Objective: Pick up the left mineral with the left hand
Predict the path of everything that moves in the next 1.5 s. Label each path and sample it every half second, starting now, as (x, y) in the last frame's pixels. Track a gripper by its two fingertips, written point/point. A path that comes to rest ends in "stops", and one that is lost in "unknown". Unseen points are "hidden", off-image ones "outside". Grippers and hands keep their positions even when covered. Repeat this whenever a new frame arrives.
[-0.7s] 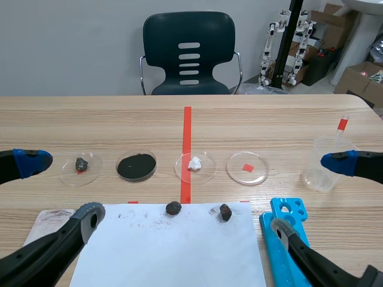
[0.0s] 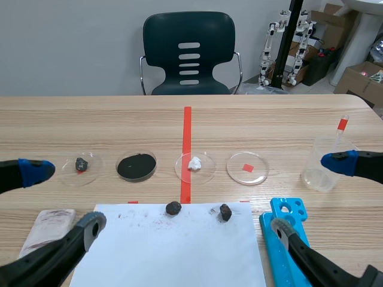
left gripper: (101, 216)/(54, 169) (97, 264)/(56, 213) (95, 272)/(54, 221) (95, 272)/(54, 221)
right gripper: (274, 222)/(321, 161) (276, 216)/(325, 156) (276, 218)/(325, 158) (270, 249)/(310, 183)

